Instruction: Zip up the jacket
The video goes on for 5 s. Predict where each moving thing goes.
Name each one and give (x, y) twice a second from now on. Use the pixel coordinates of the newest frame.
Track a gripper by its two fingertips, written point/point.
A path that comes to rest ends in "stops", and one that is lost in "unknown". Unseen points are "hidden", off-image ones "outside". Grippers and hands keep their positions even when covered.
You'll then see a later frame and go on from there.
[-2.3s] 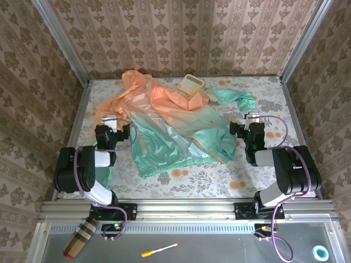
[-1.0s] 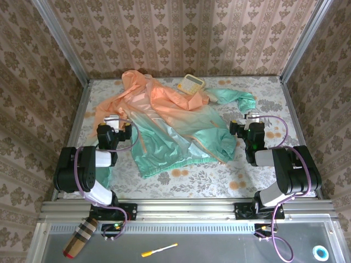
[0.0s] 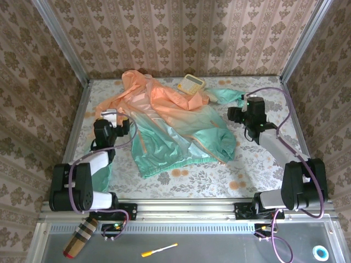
robot's left gripper: (106, 119)/(124, 119) (149, 125)/(163, 130) (162, 152)/(169, 156) (143, 151)/(151, 152) (157, 158)/(167, 160) (157, 155)/(157, 155) (151, 156)/(152, 156) (153, 154)/(153, 154) (153, 150)/(154, 150) (151, 154)/(154, 152) (154, 153)/(160, 154)
robot's right gripper: (232, 110)/(244, 110) (210, 141)/(218, 141) (195, 153)/(197, 153) (196, 160)/(197, 159) (186, 159)/(187, 159) (183, 161)/(184, 161) (181, 157)/(186, 157) (162, 144)/(170, 145) (153, 141)/(159, 144) (156, 147)/(156, 147) (167, 147)/(167, 147)

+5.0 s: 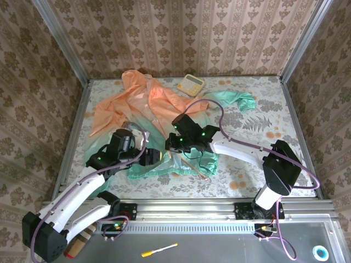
robot's left gripper: (154, 153)/(161, 155) (161, 158)/(168, 159) (166, 159)/(166, 159) (166, 155)/(166, 155) (163, 154)/(163, 154) (154, 149)/(156, 148) (165, 155)/(168, 153) (165, 153)/(169, 152) (166, 155)/(170, 153) (169, 153)/(170, 153) (167, 155)/(167, 155)
robot's right gripper: (167, 147)/(167, 147) (170, 151)/(170, 151) (167, 149)/(173, 151) (169, 146)/(173, 147) (164, 147)/(164, 147) (168, 144)/(168, 144) (170, 146)/(170, 146) (169, 146)/(169, 146) (169, 146)/(169, 146) (169, 146)/(169, 146) (175, 145)/(182, 147)

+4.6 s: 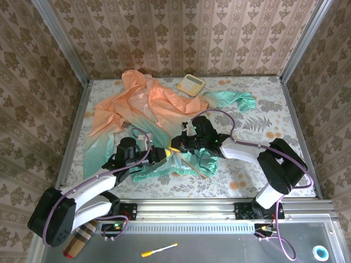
robot's left gripper: (169, 153)/(170, 153) (166, 157)/(166, 157) (164, 162)/(164, 162) (163, 163)/(163, 163) (163, 164)/(163, 164) (163, 164)/(163, 164) (162, 166)/(162, 166) (162, 167)/(162, 167) (163, 168)/(163, 168) (164, 169)/(164, 169) (166, 171)/(166, 171)
robot's right gripper: (169, 146)/(169, 146) (180, 146)/(188, 147) (197, 165)/(202, 162) (196, 166)/(201, 163) (195, 162)/(195, 162) (178, 154)/(178, 154) (170, 153)/(176, 152) (173, 164)/(179, 164) (171, 166)/(176, 166) (174, 163)/(174, 163) (172, 165)/(177, 164)

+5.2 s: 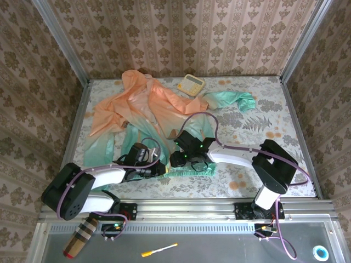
robot's left gripper: (167, 171)/(167, 171) (167, 170)/(167, 170) (168, 169)/(168, 169) (163, 155)/(163, 155) (173, 155)/(173, 155) (167, 161)/(167, 161) (163, 150)/(163, 150) (167, 150)/(167, 150) (170, 149)/(170, 149) stops
robot's right gripper: (174, 163)/(181, 161) (172, 162)/(180, 161) (173, 159)/(173, 159) (178, 156)/(178, 156) (177, 157)/(177, 157) (178, 155)/(178, 155) (175, 154)/(175, 154) (184, 148)/(184, 148) (182, 150)/(182, 150) (181, 147)/(181, 147) (181, 147)/(181, 147)

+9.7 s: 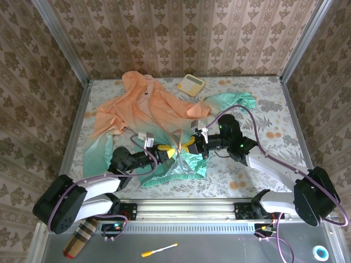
robot's left gripper: (174, 150)/(174, 150) (174, 151)/(174, 151) (174, 150)/(174, 150) (174, 153)/(174, 153) (173, 166)/(173, 166) (162, 170)/(167, 173) (159, 167)/(165, 167) (163, 166)/(167, 165) (164, 166)/(167, 165) (162, 167)/(166, 165) (167, 166)/(168, 164)
robot's right gripper: (182, 146)/(182, 146) (183, 145)/(183, 145) (182, 143)/(182, 143) (182, 144)/(182, 144) (182, 158)/(182, 158) (178, 161)/(178, 161) stops

